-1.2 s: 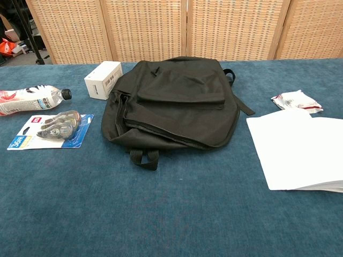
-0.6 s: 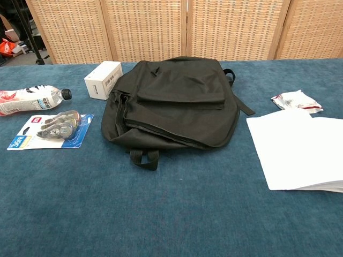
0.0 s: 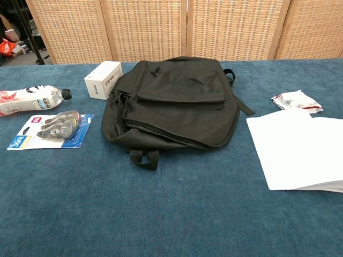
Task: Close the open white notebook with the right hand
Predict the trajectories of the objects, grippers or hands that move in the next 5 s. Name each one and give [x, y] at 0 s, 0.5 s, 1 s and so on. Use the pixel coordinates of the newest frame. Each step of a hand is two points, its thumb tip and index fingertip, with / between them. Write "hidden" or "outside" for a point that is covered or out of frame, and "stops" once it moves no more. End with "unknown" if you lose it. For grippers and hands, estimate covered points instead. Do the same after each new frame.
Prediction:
white notebook with yellow spine: [318, 148] [318, 148] [318, 148] [318, 148] [318, 148] [318, 148] [318, 148] [318, 148] [318, 148] [319, 147] [321, 141]
right robot hand: outside outside outside [331, 192]/[311, 113] [320, 192]/[304, 118] [312, 193]/[297, 123] [309, 193]/[295, 127] [307, 193]/[292, 130] [304, 194]/[291, 132] [303, 192]/[292, 131] [310, 175]/[296, 130]

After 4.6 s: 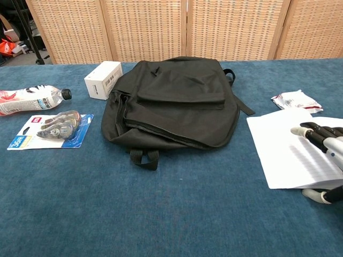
white notebook with yellow spine: [319, 147] [322, 140] [323, 138] [325, 135] [329, 130] [333, 125] [336, 122] [338, 122] [340, 127] [341, 130] [342, 134]
right robot hand: [303, 192]/[292, 131] [312, 171]/[296, 130] [318, 169]/[306, 126] [324, 163]/[316, 119] [333, 154]/[329, 109] outside outside outside outside outside outside

